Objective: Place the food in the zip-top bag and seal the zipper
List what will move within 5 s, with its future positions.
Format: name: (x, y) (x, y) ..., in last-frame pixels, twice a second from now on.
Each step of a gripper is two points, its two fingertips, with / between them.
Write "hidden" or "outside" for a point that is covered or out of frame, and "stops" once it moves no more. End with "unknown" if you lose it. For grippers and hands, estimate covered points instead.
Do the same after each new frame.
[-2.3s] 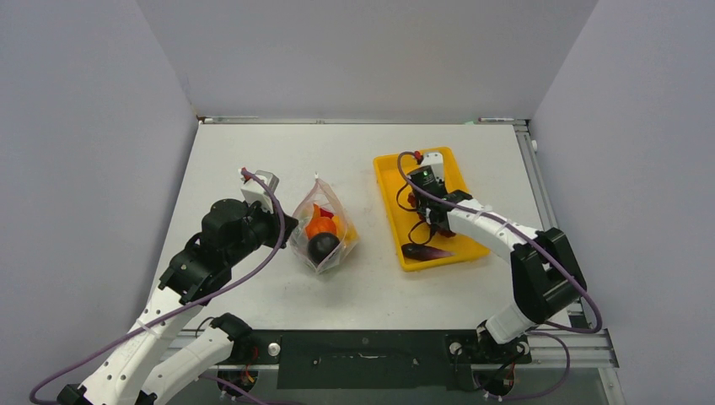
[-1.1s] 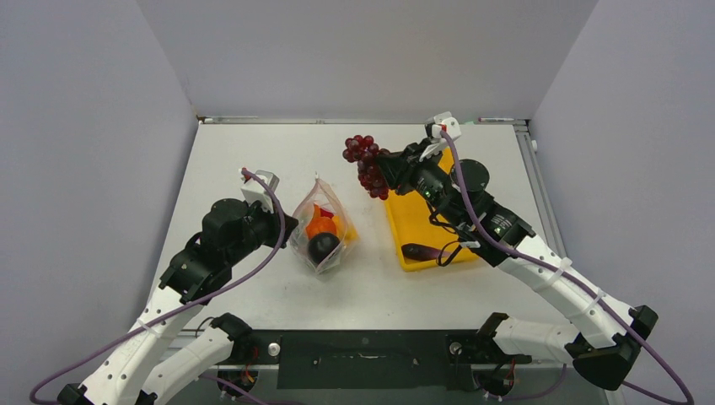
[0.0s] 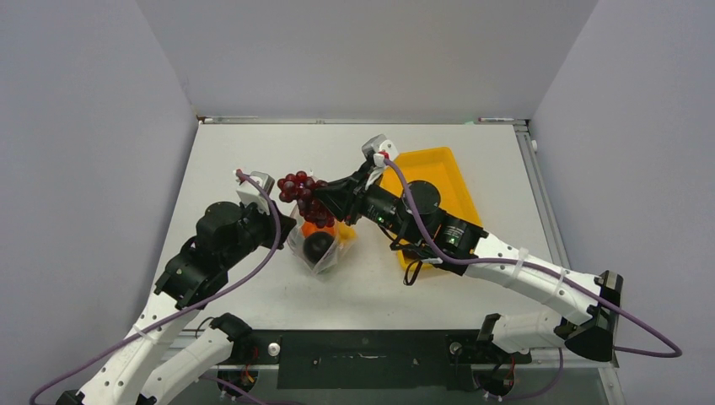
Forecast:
bunch of red grapes: (307, 197) (307, 202) (310, 208) (312, 215) (316, 220) (316, 220) (316, 220) (313, 220) (310, 220) (311, 218) (312, 214)
robot's right gripper: (315, 189)/(316, 187) (312, 195)/(314, 193) (315, 203)/(324, 197) (324, 210)/(343, 198) (346, 204)/(368, 194) (385, 207)/(408, 202) (373, 212)/(393, 208) (343, 229)/(361, 221) (331, 232)/(348, 224) (340, 225)/(341, 225) (338, 208)/(339, 207)

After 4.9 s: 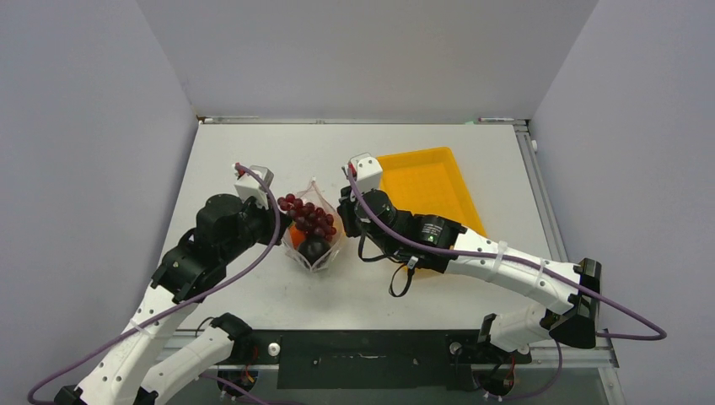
clear zip-top bag: (312, 229) (316, 231) (317, 232) (318, 233) (312, 222) (329, 231) (329, 217) (321, 216) (318, 224) stops
bunch of red grapes: (308, 215) (321, 213) (326, 211) (328, 213) (319, 200) (338, 214) (331, 202) (323, 199) (320, 207) (325, 208) (326, 209)
dark avocado: (314, 248) (319, 249) (322, 251) (325, 250) (324, 232) (335, 246) (333, 228) (329, 225) (327, 234) stops
orange fruit: (305, 235) (309, 236) (312, 237) (314, 237) (306, 227) (328, 231) (321, 229) (316, 227) (311, 234) stops
robot's left gripper: (290, 218)/(290, 218) (289, 210)/(289, 210) (292, 210)/(292, 210) (293, 210)/(293, 210) (276, 189)/(276, 189) (296, 218)/(296, 218) (297, 191)/(297, 191) (283, 187)/(283, 187) (289, 200)/(289, 200) stops
robot's right gripper: (339, 208)/(339, 208) (327, 214)/(348, 205) (325, 227)/(346, 216) (340, 228)/(340, 228) (339, 196)/(339, 196) (350, 211)/(350, 211) (346, 192)/(347, 192) (345, 188)/(346, 188) (334, 201)/(341, 198) (358, 178)/(385, 171) (398, 188)/(429, 184)

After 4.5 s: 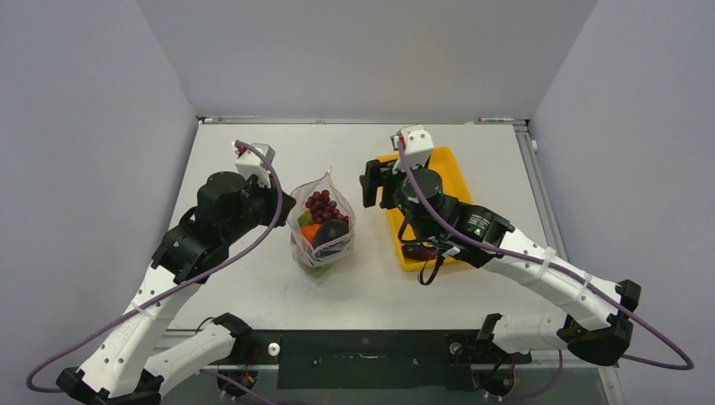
purple eggplant: (426, 253) (426, 253) (426, 253) (427, 252) (428, 252) (436, 253) stops
robot's left gripper: (293, 200)/(293, 200) (294, 203)/(294, 203) (296, 206)/(296, 206) (295, 208)/(295, 208) (295, 208)/(295, 208) (295, 208)/(295, 208) (295, 209)/(295, 209) (296, 209)/(296, 209) stops
robot's right gripper: (364, 175)/(391, 169) (400, 189)/(431, 186) (403, 220)/(433, 215) (404, 237)/(435, 231) (406, 253)/(435, 244) (408, 247)/(432, 240) (420, 237)/(421, 236) (408, 221)/(436, 215) (416, 236)/(447, 232) (425, 236)/(455, 244) (431, 241)/(459, 252)

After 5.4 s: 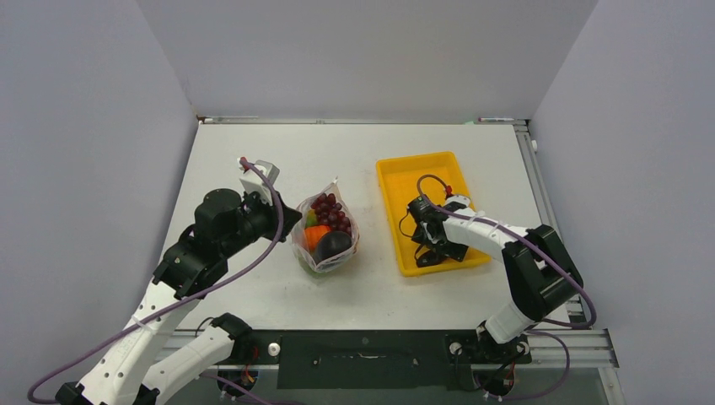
purple eggplant: (440, 255) (435, 249) (435, 225) (409, 200) (370, 195) (348, 207) (336, 223) (338, 231) (340, 239) stops
robot's right gripper: (427, 243)/(455, 255) (432, 244)/(441, 248) (434, 217)/(444, 221) (406, 183)/(417, 185) (360, 178)/(371, 176) (320, 202)/(329, 197) (321, 218)/(331, 213) (320, 228)/(331, 223) (323, 237)/(333, 233) (328, 242)/(339, 237) (329, 248)/(339, 243)

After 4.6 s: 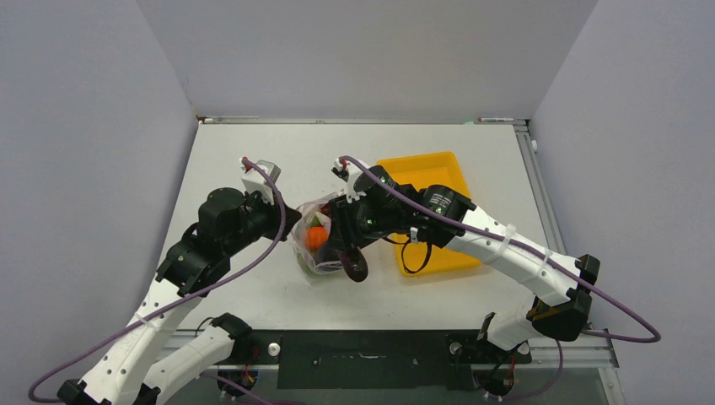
clear zip-top bag: (326, 236) (327, 236) (326, 235) (321, 234) (318, 233) (318, 234) (317, 237) (316, 247) (316, 257) (316, 266) (316, 276)
bunch of red grapes: (334, 217) hidden hidden hidden hidden hidden (329, 230) (330, 243) (331, 257) hidden hidden
purple eggplant: (345, 248) (340, 241) (334, 235) (325, 233) (318, 231) (315, 229) (314, 230) (315, 244) (316, 258) (316, 265) (316, 273)
dark avocado: (330, 254) (330, 254) (330, 252) (333, 247) (333, 245) (331, 250) (328, 256) (324, 272) (320, 288) (318, 295) (315, 303)
orange fruit: (317, 237) (317, 238) (316, 238) (312, 236) (309, 235) (307, 234) (306, 236) (307, 248) (308, 262) (309, 265) (310, 268)
robot's left gripper: (299, 213)/(299, 213) (300, 214)/(300, 214) (305, 217)/(305, 217) (309, 219)/(309, 219) (306, 217)/(306, 217) (302, 215)/(302, 215) (303, 216)/(303, 216) (310, 229)/(310, 229) (310, 246)/(310, 246) (310, 254)/(310, 254) (310, 258)/(310, 258)
robot's right gripper: (329, 244)/(339, 239) (325, 246)/(335, 241) (325, 224)/(336, 222) (317, 219)/(327, 220) (307, 213)/(325, 216) (309, 210)/(329, 210) (333, 202)/(353, 195) (355, 227)/(372, 206) (365, 266)/(369, 241) (353, 270)/(352, 243) (340, 269)/(338, 255)

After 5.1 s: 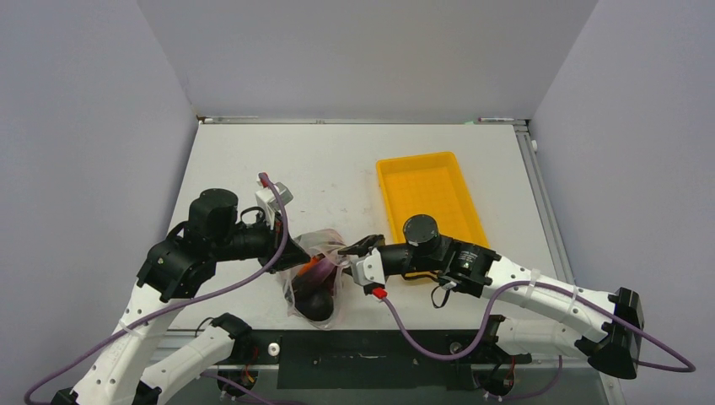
clear zip-top bag: (316, 277) (315, 279) (314, 280) (317, 285) (320, 291) (321, 290) (322, 290) (325, 290) (327, 291) stops
bunch of red grapes: hidden hidden (335, 270) (340, 284) (344, 299) (338, 301) (331, 302) (337, 300) (342, 299) (340, 302) (338, 304)
purple eggplant: (316, 274) (307, 272) (298, 270) (305, 270) (311, 270) (314, 269) (317, 269) (316, 269) (315, 269) (314, 273) (313, 276)
dark avocado: (315, 304) (311, 301) (307, 298) (307, 298) (306, 299) (303, 300) stops
orange fruit: (311, 269) (312, 271) (314, 274) (319, 279) (324, 284) (322, 284) (322, 283) (325, 283) (327, 284) (326, 287) (325, 290)
robot's left gripper: (310, 258)/(310, 258) (310, 258)/(310, 258) (304, 254)/(304, 254) (292, 235)/(307, 247) (305, 216)/(321, 246) (329, 229)/(334, 265) (338, 243)/(343, 278) (332, 248)/(338, 277) (336, 264)/(336, 264) (333, 269)/(333, 269) (333, 273)/(333, 273)
robot's right gripper: (339, 267)/(336, 255) (336, 264)/(336, 262) (339, 251)/(339, 248) (340, 266)/(340, 263) (343, 268)/(343, 265) (338, 267)/(338, 264) (338, 262)/(338, 259) (336, 258)/(337, 255) (338, 256)/(338, 253) (340, 264)/(344, 243) (346, 278)/(349, 250)

